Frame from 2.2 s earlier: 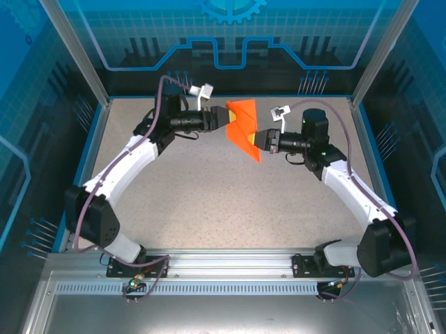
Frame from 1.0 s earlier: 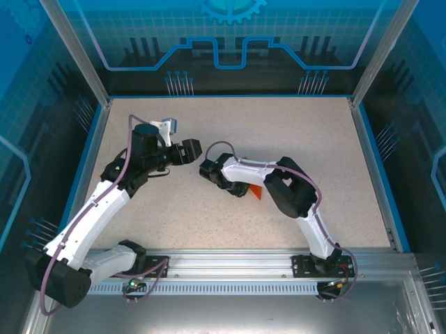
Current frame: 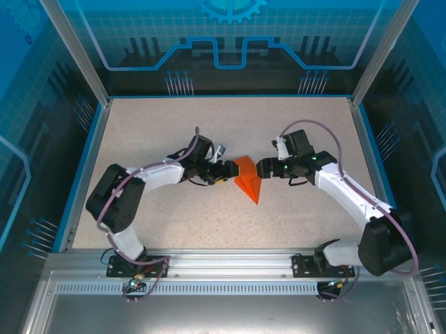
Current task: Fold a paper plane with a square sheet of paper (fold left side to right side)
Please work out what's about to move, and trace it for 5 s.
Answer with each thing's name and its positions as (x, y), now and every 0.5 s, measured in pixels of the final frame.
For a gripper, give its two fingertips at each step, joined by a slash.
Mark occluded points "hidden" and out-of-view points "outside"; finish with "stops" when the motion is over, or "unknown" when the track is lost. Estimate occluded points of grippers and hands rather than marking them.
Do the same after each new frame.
robot's left gripper: (227, 179)/(239, 175) (239, 176)/(246, 173) (236, 175)/(236, 175) (238, 174)/(238, 174) (238, 176)/(238, 176) (228, 173)/(234, 174) (239, 182)/(249, 189) (247, 183)/(260, 193) (239, 184)/(249, 191) (241, 187)/(246, 190) (244, 191)/(246, 193)
robot's right gripper: (260, 170)/(279, 169) (267, 168)/(285, 172) (259, 167)/(273, 170) (251, 163)/(257, 164) (249, 164)/(251, 164) (252, 167)/(252, 167) (252, 160)/(252, 160) (252, 162)/(252, 162) (251, 163)/(251, 163) (251, 164)/(251, 164) (254, 155)/(260, 160)

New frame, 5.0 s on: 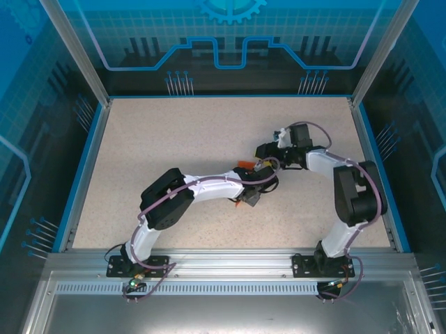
robot's left gripper: (244, 191)/(246, 193) (246, 191)/(247, 192) (243, 187)/(244, 187) (246, 183)/(247, 183) (244, 184)/(245, 184) (244, 183)/(244, 183) (244, 184)/(245, 184) (240, 183)/(244, 180) (236, 175)/(240, 171) (240, 173)/(242, 172) (239, 171)/(239, 171)
robot's right gripper: (254, 156)/(260, 161) (270, 157)/(280, 163) (269, 167)/(280, 173) (257, 173)/(265, 177) (252, 175)/(258, 179) (246, 169)/(252, 172) stops

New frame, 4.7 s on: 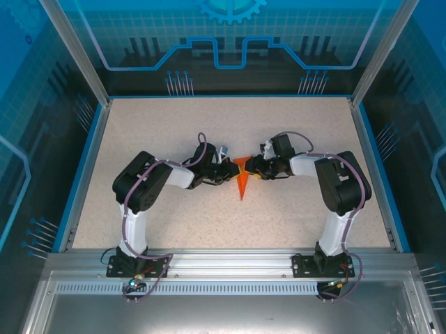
robot's left gripper: (241, 172)/(241, 172) (239, 171)/(239, 171) (239, 171)/(239, 171) (238, 172)/(238, 172) (238, 173)/(238, 173) (237, 174)/(237, 174) (237, 174)/(237, 174) (237, 174)/(237, 174) (237, 174)/(237, 174) (230, 172)/(236, 169) (237, 184)/(243, 181)
robot's right gripper: (244, 170)/(250, 173) (242, 167)/(252, 173) (240, 159)/(249, 164) (240, 161)/(250, 167) (238, 162)/(248, 167) (238, 162)/(248, 168) (242, 164)/(245, 165) (241, 167)/(245, 168) stops

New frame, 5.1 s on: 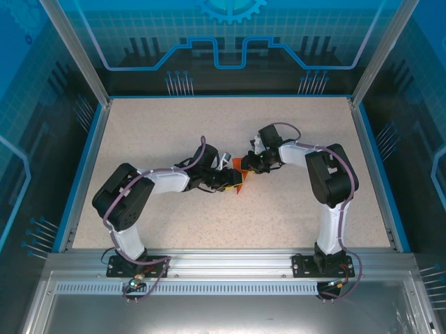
robot's left gripper: (237, 185)/(243, 182) (239, 190)/(244, 188) (240, 194)/(244, 193) (238, 200)/(241, 199) (238, 196)/(242, 195) (239, 188)/(243, 187) (245, 189)/(249, 188) (243, 192)/(247, 191) (241, 194)/(245, 193) (242, 194)/(246, 193) (243, 192)/(249, 190)

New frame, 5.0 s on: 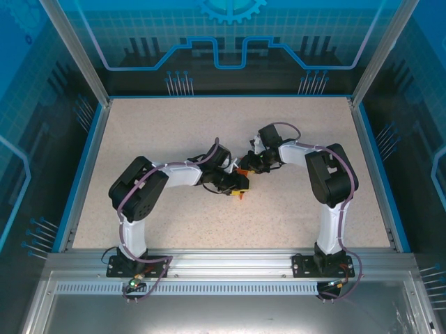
robot's right gripper: (242, 169)/(246, 171) (242, 169)/(246, 171) (242, 169)/(246, 171) (242, 169)/(246, 171) (242, 169)/(246, 171) (242, 169)/(245, 170) (248, 172)/(249, 173) (244, 173)/(246, 174) (244, 167)/(246, 168) (245, 165)/(247, 165) (247, 157)/(249, 158)

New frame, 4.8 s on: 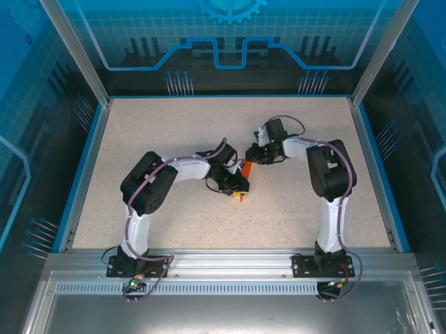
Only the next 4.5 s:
robot's right gripper: (246, 160)/(248, 160) (250, 152)/(252, 152) (257, 152)/(259, 152) (243, 170)/(245, 171) stops

